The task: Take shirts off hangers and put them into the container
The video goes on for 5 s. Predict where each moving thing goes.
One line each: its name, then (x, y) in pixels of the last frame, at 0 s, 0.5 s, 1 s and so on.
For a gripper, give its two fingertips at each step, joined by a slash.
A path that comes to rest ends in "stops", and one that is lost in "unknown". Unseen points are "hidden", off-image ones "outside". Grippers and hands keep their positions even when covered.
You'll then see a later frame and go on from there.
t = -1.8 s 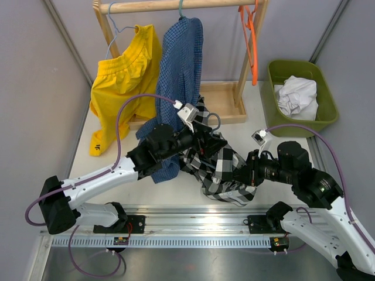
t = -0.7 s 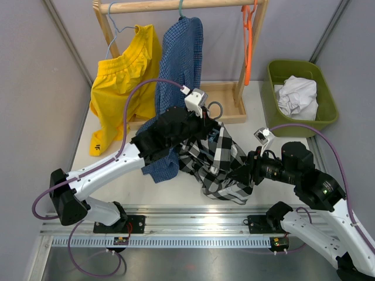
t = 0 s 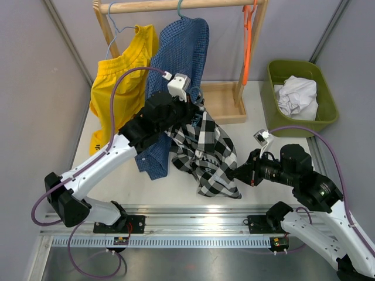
black and white checked shirt: (205, 152) (204, 155) (211, 155) (214, 158) (212, 163) (207, 164) stops
grey-blue hanger: (193, 120) (188, 128) (185, 135) (186, 142) (188, 148) (178, 146) (164, 152) (162, 155) (165, 154) (168, 153) (171, 156)
robot's left gripper: (197, 106)/(197, 106) (190, 115)/(190, 115) (182, 119)/(183, 119) (182, 119)/(182, 119) (191, 126)/(191, 126) (175, 119)/(176, 119) (149, 135)/(149, 135) (149, 140)/(149, 140) (159, 135)/(159, 135) (163, 138)/(164, 138) (156, 132)/(176, 134)
robot's right gripper: (230, 173)/(230, 172) (233, 171)/(233, 171) (273, 158)/(273, 158) (291, 157)/(291, 157) (235, 158)/(235, 158) (213, 169)/(213, 169) (203, 161)/(217, 156) (200, 166)/(212, 158) (189, 176)/(199, 167) (192, 166)/(194, 165) (195, 165)/(197, 164)

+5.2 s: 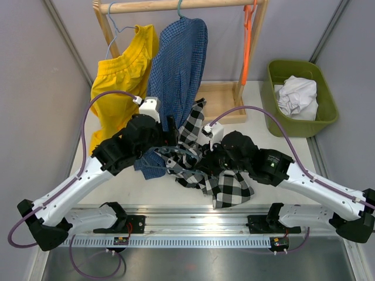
black and white checked shirt: (205, 164) (205, 164) (205, 164) (205, 164) (205, 164) (205, 164) (205, 164) (204, 164) (202, 162) (211, 155) (226, 147)
grey-blue hanger: (172, 157) (200, 142) (250, 106) (237, 64) (227, 38) (227, 39) (231, 39) stops
robot's left gripper: (155, 130)/(177, 131) (113, 125)/(131, 127) (124, 132)/(142, 134) (134, 135)/(152, 138) (133, 136)/(151, 139) (133, 136)/(151, 139) (135, 136)/(153, 139) (139, 136)/(157, 138) (144, 135)/(162, 137) (142, 137)/(160, 139) (143, 138)/(161, 140)
robot's right gripper: (196, 166)/(198, 164) (233, 162)/(235, 160) (270, 138)/(273, 138) (240, 98)/(244, 97) (240, 53)/(244, 52) (238, 63)/(241, 63) (227, 106)/(248, 100) (217, 178)/(235, 175) (218, 179)/(229, 180) (233, 167)/(233, 167) (258, 149)/(258, 149)

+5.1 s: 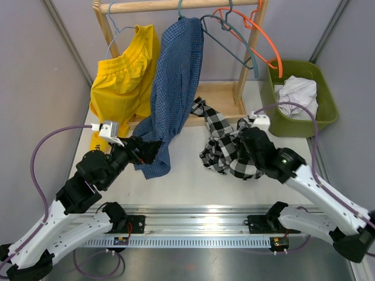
black and white checked shirt: (230, 145) (227, 145) (225, 145) (216, 141) (230, 132) (269, 118) (303, 96) (303, 80) (295, 97) stops
robot's left gripper: (142, 138)/(160, 140) (138, 140)/(155, 143) (136, 142)/(153, 145) (137, 143)/(155, 145) (138, 143)/(155, 145) (140, 143)/(157, 145) (144, 141)/(162, 144) (141, 140)/(158, 143) (139, 142)/(156, 145) (136, 143)/(153, 146) (132, 144)/(148, 148)
robot's right gripper: (242, 147)/(242, 147) (226, 137)/(243, 139) (224, 145)/(243, 147) (219, 144)/(221, 144) (218, 148)/(221, 149) (268, 128)/(271, 130) (318, 86)/(321, 89) (323, 59)/(326, 62) (289, 102)/(291, 104) (285, 95)/(298, 106) (315, 61)/(333, 78)

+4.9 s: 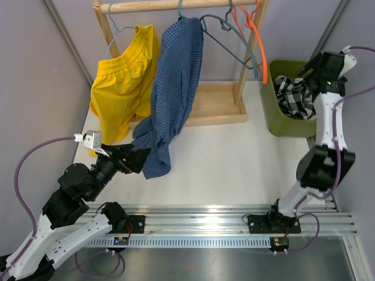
grey-blue hanger: (231, 38) (231, 38) (231, 38) (231, 38) (231, 38) (231, 38) (229, 37) (229, 39) (226, 31) stops
blue checked shirt: (171, 98) (171, 98) (171, 98) (171, 98) (171, 98) (170, 99) (170, 105) (177, 109) (186, 101) (205, 119) (201, 156)
teal hanger: (181, 34) (181, 34) (181, 34) (181, 34) (181, 34) (181, 34) (179, 36) (183, 34) (185, 35) (204, 66) (189, 133)
robot's left gripper: (133, 144)/(150, 147) (130, 144)/(146, 149) (135, 142)/(150, 147) (134, 142)/(149, 148) (131, 144)/(146, 150) (130, 147)/(145, 153) (129, 149)/(143, 155) (129, 149)/(143, 155) (129, 149)/(143, 155) (135, 145)/(151, 150) (161, 127)/(176, 134)
robot's right gripper: (303, 74)/(318, 89) (293, 70)/(316, 77) (225, 116)/(236, 102) (177, 104)/(187, 94) (157, 71)/(179, 69) (156, 64)/(180, 65) (173, 68)/(177, 68) (190, 57)/(193, 56) (194, 54)/(197, 54) (226, 95)/(229, 94) (211, 155)/(213, 154)

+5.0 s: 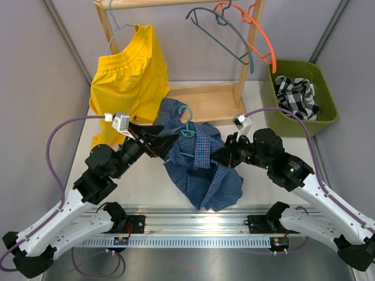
blue checked shirt: (200, 159) (200, 159) (200, 159) (200, 159) (200, 159) (197, 160) (196, 161) (199, 161) (198, 163) (194, 169) (189, 170)
teal hanger: (187, 139) (186, 137) (187, 139) (188, 140) (187, 138) (177, 133) (170, 132) (166, 136) (167, 135) (175, 130) (159, 120)
robot's left gripper: (164, 126)/(178, 133) (179, 122)/(192, 128) (182, 122)/(197, 129) (194, 124)/(194, 124) (191, 117)/(191, 117) (176, 101)/(176, 101) (153, 113)/(153, 113) (151, 116)/(151, 116) (147, 121)/(147, 121) (180, 120)/(180, 120) (160, 102)/(160, 102)
robot's right gripper: (211, 155)/(213, 154) (210, 155)/(212, 154) (211, 156)/(212, 155) (212, 158)/(214, 157) (209, 158)/(216, 153) (211, 155)/(212, 155) (225, 152)/(225, 152) (239, 147)/(239, 147) (253, 139)/(253, 139) (206, 154)/(206, 154) (208, 160)/(208, 160)

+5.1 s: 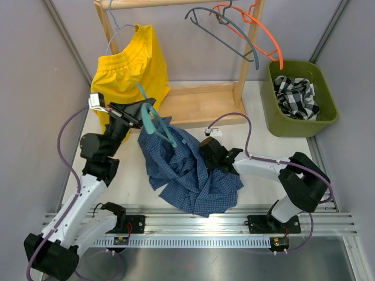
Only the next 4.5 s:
teal hanger: (154, 118) (152, 132) (149, 146) (152, 150) (159, 150) (159, 147) (166, 147) (193, 104) (205, 53) (205, 26)
robot's left gripper: (153, 98)/(153, 98) (141, 100)/(141, 100) (134, 126)/(135, 126) (143, 130)/(144, 130) (153, 133)/(153, 133) (151, 129)/(152, 129) (136, 107)/(154, 107) (116, 131)/(132, 139) (125, 144)/(142, 149) (129, 146)/(145, 151)
robot's right gripper: (209, 161)/(209, 161) (208, 160)/(212, 160) (211, 141)/(231, 135) (190, 155)/(203, 144) (181, 152)/(185, 148) (184, 148)/(186, 147) (190, 148)/(191, 147) (221, 117)/(223, 116) (223, 63)/(225, 63) (224, 41)/(226, 41)

